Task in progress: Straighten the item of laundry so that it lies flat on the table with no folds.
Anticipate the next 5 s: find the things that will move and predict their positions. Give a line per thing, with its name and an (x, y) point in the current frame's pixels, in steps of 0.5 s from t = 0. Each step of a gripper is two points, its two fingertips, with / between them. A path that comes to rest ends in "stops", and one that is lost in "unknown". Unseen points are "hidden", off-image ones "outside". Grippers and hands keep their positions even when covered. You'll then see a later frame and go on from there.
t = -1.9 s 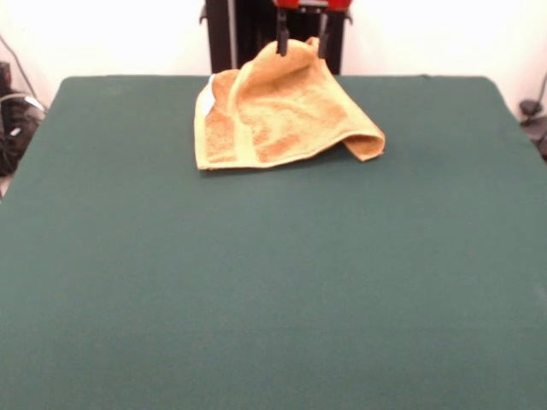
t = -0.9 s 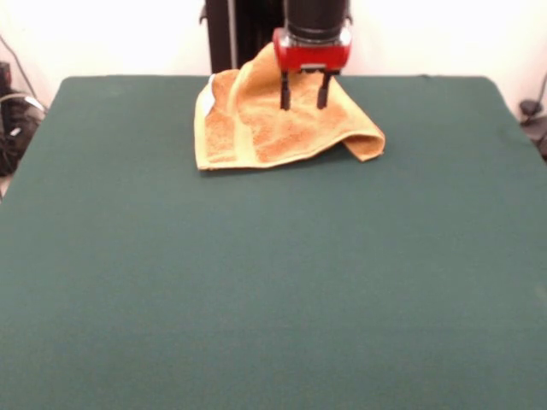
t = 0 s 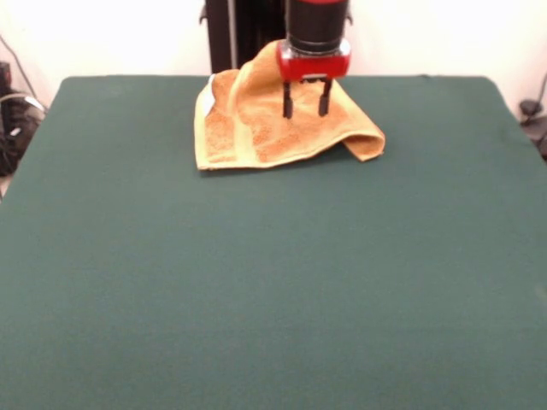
gripper: (321, 118)/(295, 120) (315, 117)/(289, 118) (311, 117)/(285, 118) (308, 120)/(283, 121) (309, 123)/(284, 124) (309, 123)/(284, 124) (307, 122)/(282, 122) (305, 120)/(279, 120) (305, 120)/(279, 120) (300, 120)/(275, 120) (296, 120)/(271, 120)

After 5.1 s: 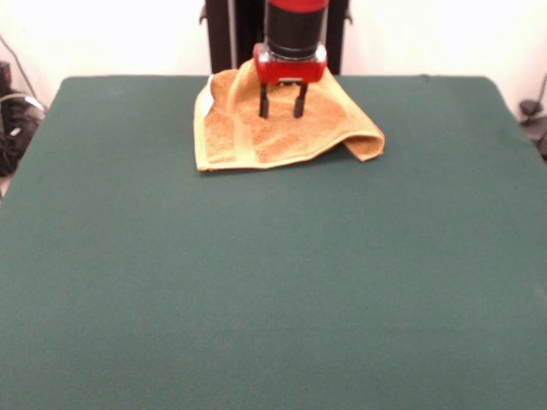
gripper: (296, 119)/(271, 120) (294, 113)/(269, 112) (292, 104)/(265, 103) (291, 104)/(265, 103) (295, 92)/(269, 91) (301, 76)/(276, 76) (301, 79)/(278, 80) (297, 87)/(274, 89) (296, 87)/(274, 88) (291, 79)/(268, 81) (278, 36)/(255, 36)

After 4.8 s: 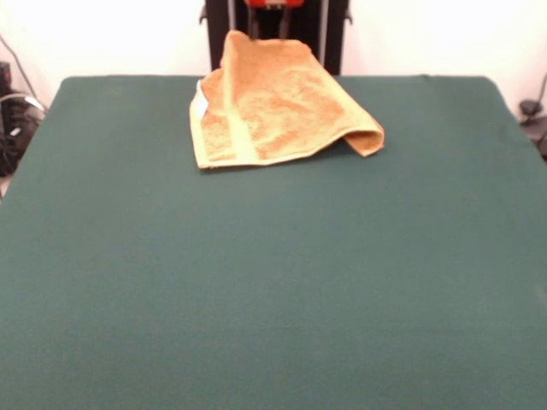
gripper: (281, 39)/(259, 40) (276, 34)/(254, 33) (279, 35)/(257, 35) (278, 39)/(256, 39) (281, 38)/(259, 39) (283, 38)/(260, 38) (278, 43)/(254, 42) (278, 60)/(253, 58) (275, 74)/(249, 72) (269, 81)/(244, 79) (270, 89)/(244, 87)

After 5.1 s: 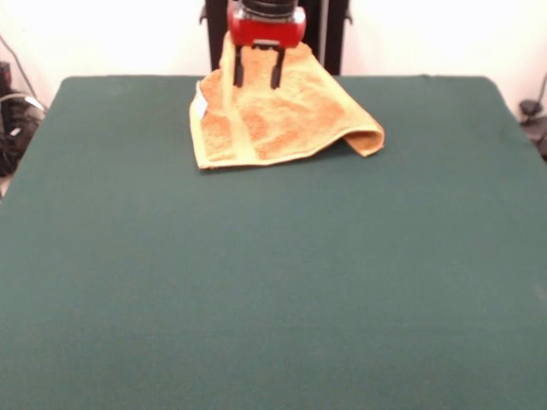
gripper: (272, 90)/(245, 89) (275, 99)/(248, 99) (277, 110)/(250, 109) (274, 112)/(248, 111) (266, 118)/(240, 118) (264, 125)/(239, 125) stops

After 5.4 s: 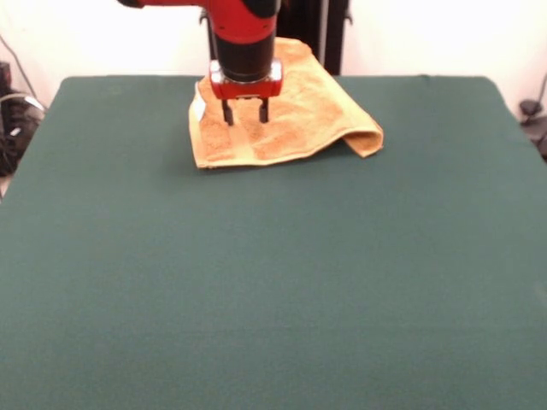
orange towel: (273, 108) (273, 108) (273, 108) (267, 108) (260, 107) stops
gripper: (261, 127)/(236, 128) (261, 126)/(236, 128) (260, 126)/(235, 128) (248, 127)/(222, 128) (215, 124)/(189, 124) (197, 129)/(170, 129) (199, 133)/(172, 133) (212, 145)/(185, 145) (216, 152)/(188, 153) (215, 153)/(187, 154) (214, 156)/(186, 157)

